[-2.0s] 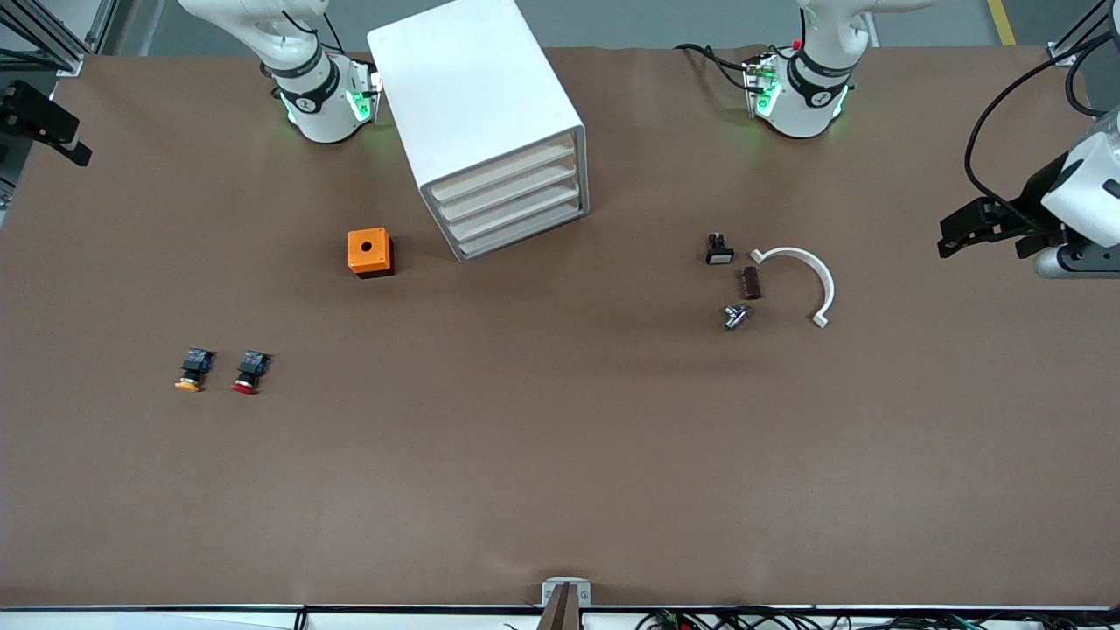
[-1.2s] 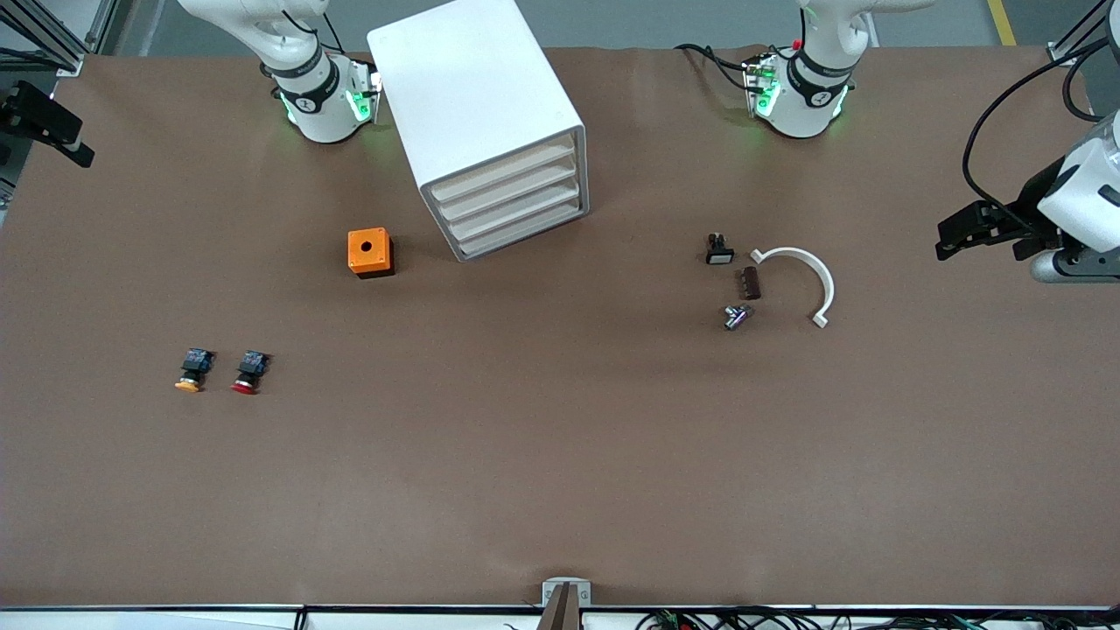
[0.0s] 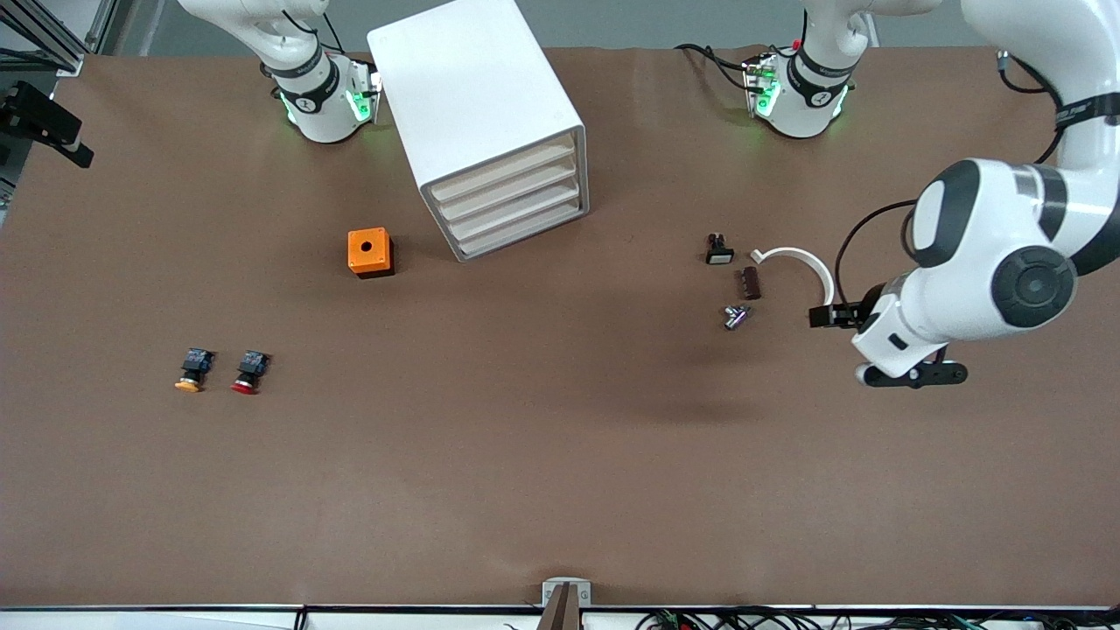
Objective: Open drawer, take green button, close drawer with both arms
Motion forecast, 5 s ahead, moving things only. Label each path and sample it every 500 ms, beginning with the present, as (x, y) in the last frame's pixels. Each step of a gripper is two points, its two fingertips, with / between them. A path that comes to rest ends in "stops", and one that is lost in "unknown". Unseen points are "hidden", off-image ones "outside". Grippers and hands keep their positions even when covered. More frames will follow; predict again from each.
robot's left gripper: (817, 322)/(874, 318) (763, 333)/(816, 323) (704, 325)/(749, 300) (645, 325)/(677, 285) (601, 322)/(615, 275) (587, 288)/(590, 248) (585, 248)/(583, 216) (577, 232)/(575, 211) (569, 218)/(567, 199) (562, 203)/(561, 186) (558, 187)/(557, 175)

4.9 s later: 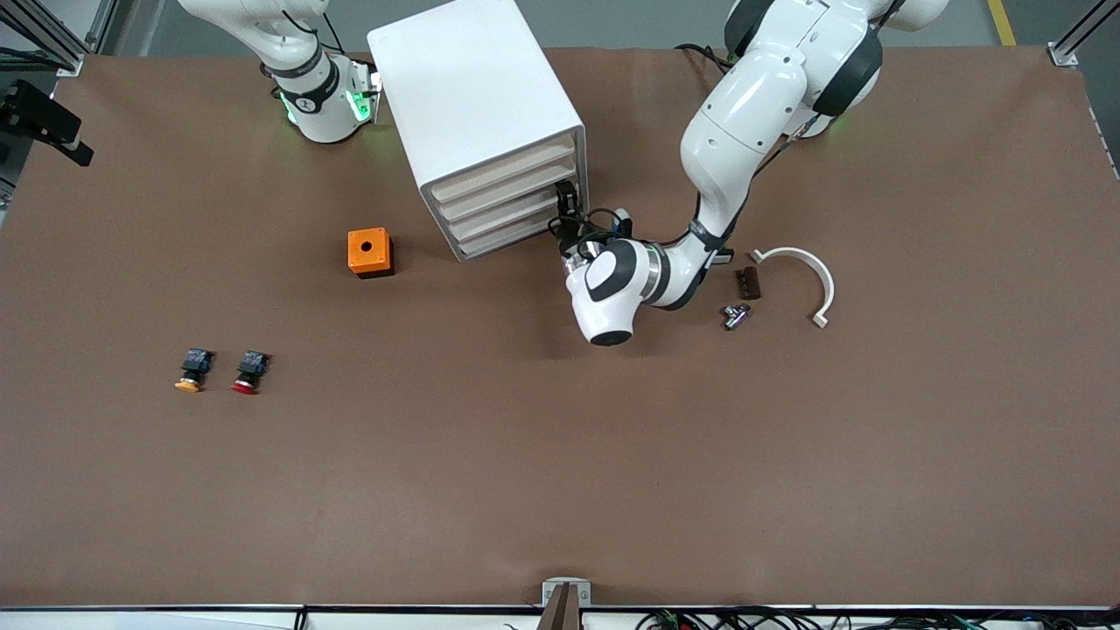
white drawer: (495, 175) (495, 176) (504, 190) (516, 214) (529, 239) (534, 248) stops
green push button: hidden hidden (539, 203) (548, 222) (562, 250) (569, 261) stops
robot's left gripper: (558, 188)/(557, 175) (558, 185)/(558, 180) (566, 200)/(566, 195) (576, 223)/(577, 218) (594, 264)/(594, 258) (597, 278)/(599, 257) (602, 297)/(615, 259) (623, 328)/(645, 287) (650, 369)/(677, 331) (636, 387)/(668, 354) (636, 399)/(672, 369)
robot's right gripper: (8, 157)/(87, 160) (8, 157)/(86, 160) (8, 157)/(87, 159) (9, 161)/(88, 164) (80, 252)/(147, 255) (105, 256)/(167, 272) (246, 236)/(298, 267) (375, 223)/(418, 260) (473, 208)/(512, 243) (527, 213)/(563, 245) (538, 226)/(575, 256)

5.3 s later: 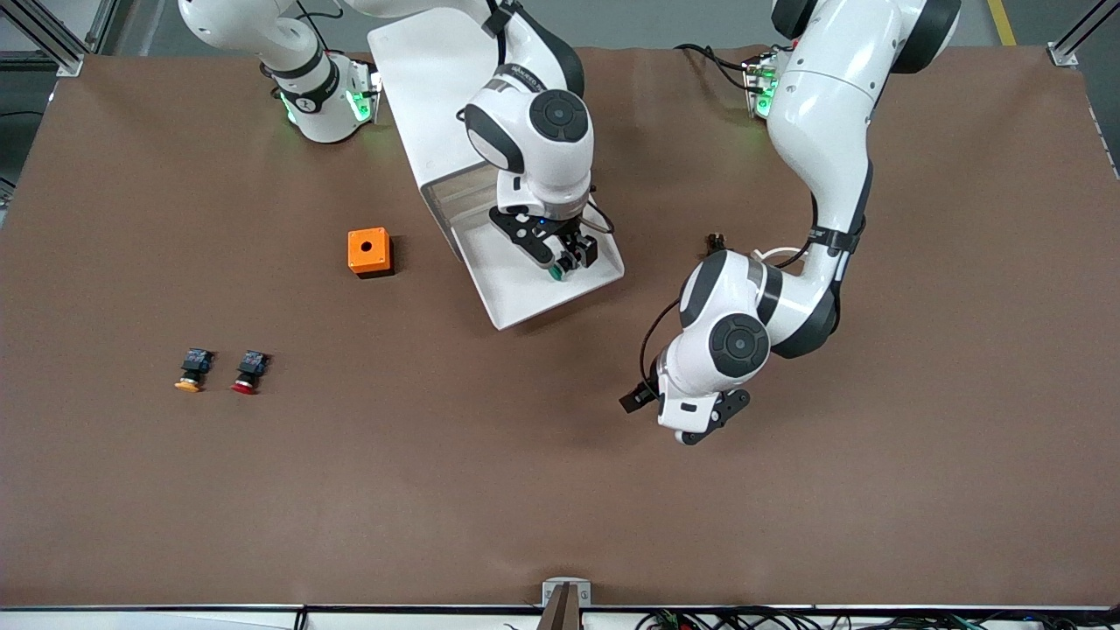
green push button: (569, 261) (569, 261) (569, 261) (569, 261) (570, 265) (572, 275) (532, 298) (422, 335) (320, 365) (295, 376) (289, 382)
robot's left gripper: (631, 399)/(670, 370) (641, 406)/(681, 379) (642, 407)/(682, 379) (643, 407)/(684, 379) (643, 404)/(683, 377) (644, 392)/(686, 367) (647, 384)/(690, 362) (647, 385)/(690, 361) (636, 379)/(677, 353) (610, 363)/(653, 340) (582, 340)/(626, 321)
robot's right gripper: (541, 232)/(576, 262) (549, 241)/(584, 271) (556, 241)/(592, 269) (556, 243)/(591, 271) (563, 252)/(583, 268) (571, 264)/(586, 277) (538, 288)/(556, 301) (416, 322)/(438, 333) (311, 348)/(333, 356) (294, 364)/(314, 369) (284, 371)/(303, 375)

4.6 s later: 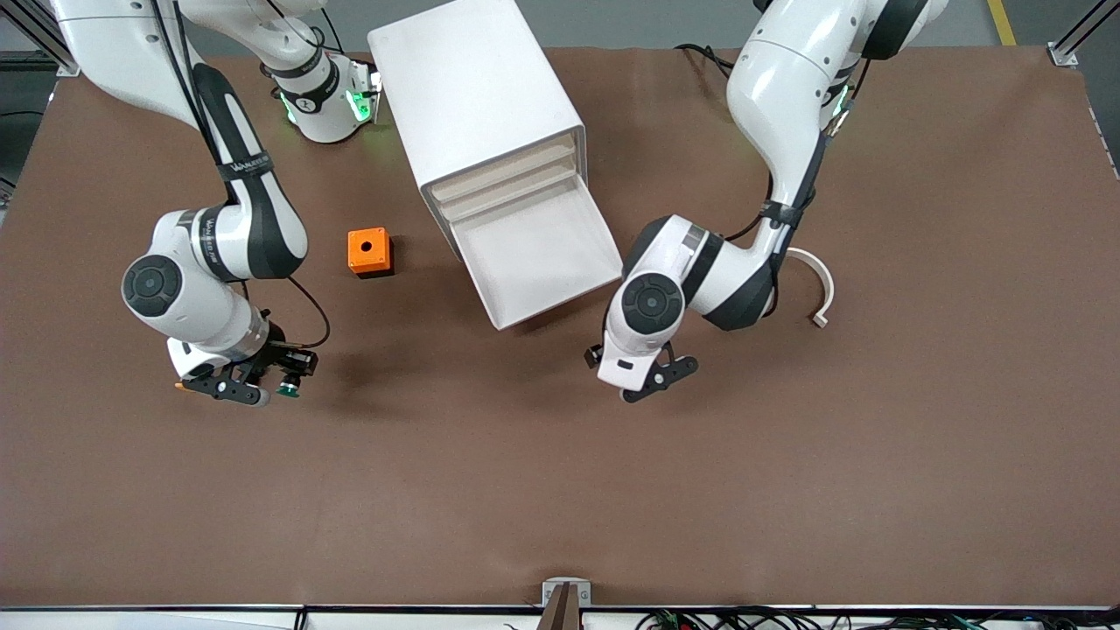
white drawer: (534, 248) (534, 248) (532, 248) (521, 232) (513, 212) (504, 192) (495, 175) stops
robot's left gripper: (602, 357)/(645, 335) (577, 336)/(622, 317) (561, 315)/(605, 300) (541, 294)/(585, 281) (523, 269)/(567, 258) (514, 255)/(557, 244) (502, 241)/(544, 228) (492, 233)/(533, 218) (485, 226)/(526, 210) (485, 226)/(526, 210) (486, 245)/(528, 227)
robot's right gripper: (289, 365)/(309, 370) (286, 371)/(305, 376) (286, 369)/(305, 374) (286, 368)/(305, 373) (290, 363)/(308, 368) (291, 362)/(309, 367) (282, 360)/(315, 368) (268, 358)/(311, 366) (224, 345)/(271, 354) (153, 327)/(209, 333) (95, 296)/(156, 304)

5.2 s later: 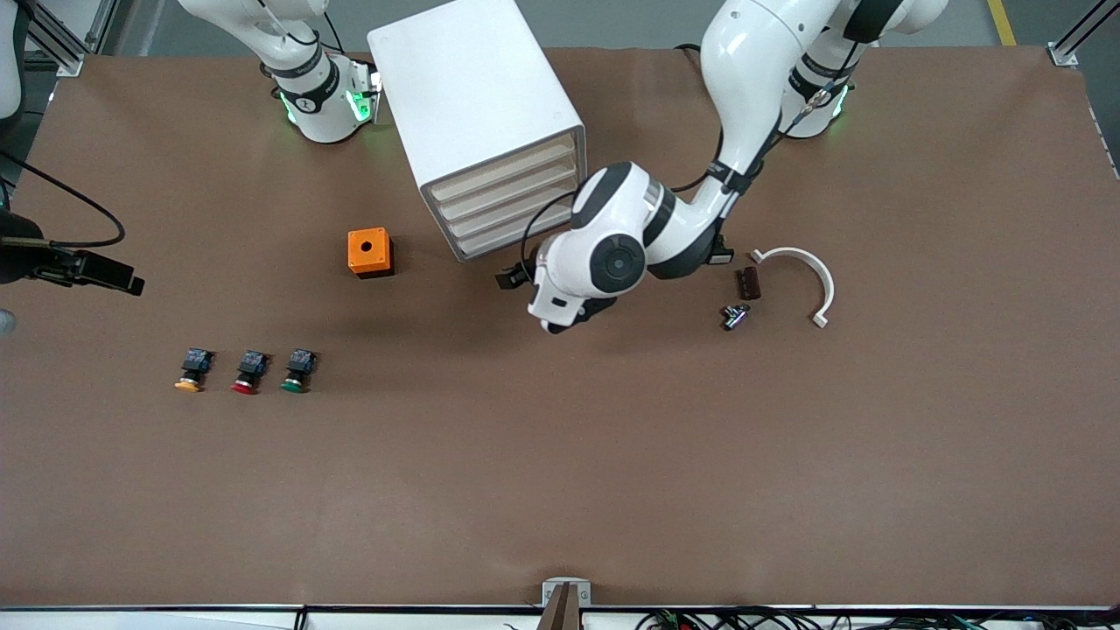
robot's left gripper: (507, 273)/(549, 252) (581, 319)/(623, 294) (634, 354)/(673, 323) (674, 373)/(713, 340) (692, 381)/(729, 347) (712, 373)/(759, 356) (750, 337)/(803, 333) (797, 310)/(853, 311) (861, 292)/(920, 292) (926, 275)/(987, 275) (926, 254)/(990, 255)
robot's right gripper: (74, 280)/(138, 288) (65, 278)/(131, 287) (58, 276)/(130, 284) (38, 259)/(114, 267) (22, 216)/(99, 222) (49, 181)/(123, 187) (79, 173)/(148, 177) (84, 158)/(151, 161) (56, 160)/(123, 165) (33, 164)/(104, 171) (28, 162)/(100, 169)

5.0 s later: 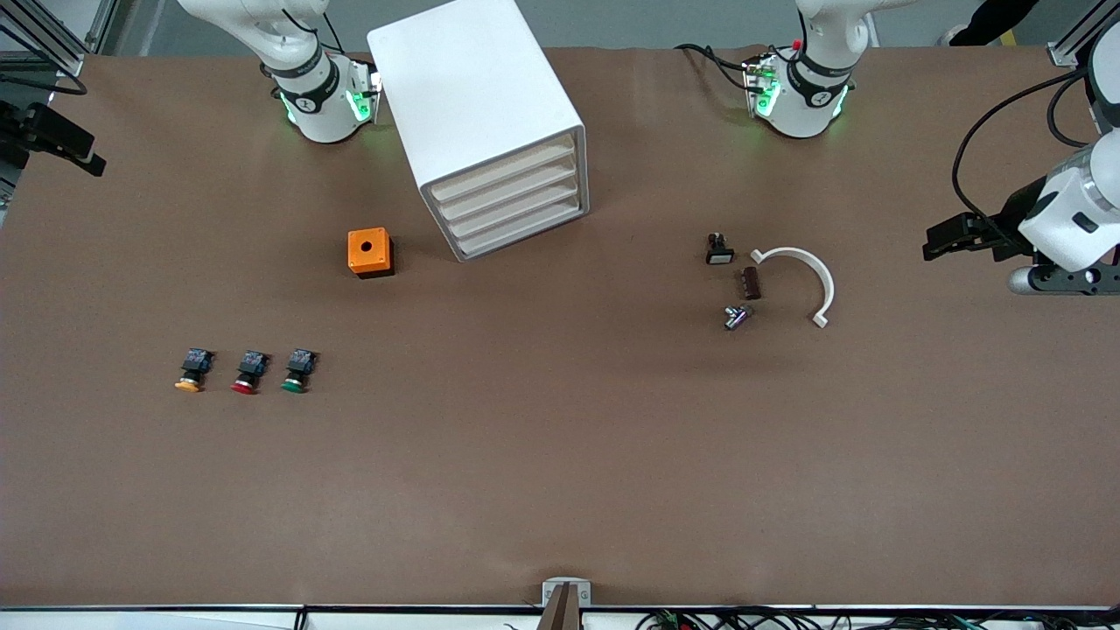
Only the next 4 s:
robot's left gripper: (927, 255)/(992, 255) (922, 254)/(987, 254) (923, 254)/(988, 254) (941, 249)/(1009, 247) (941, 245)/(1011, 242) (954, 238)/(1027, 236) (952, 243)/(1023, 242) (955, 256)/(1028, 255) (957, 255)/(1029, 254)

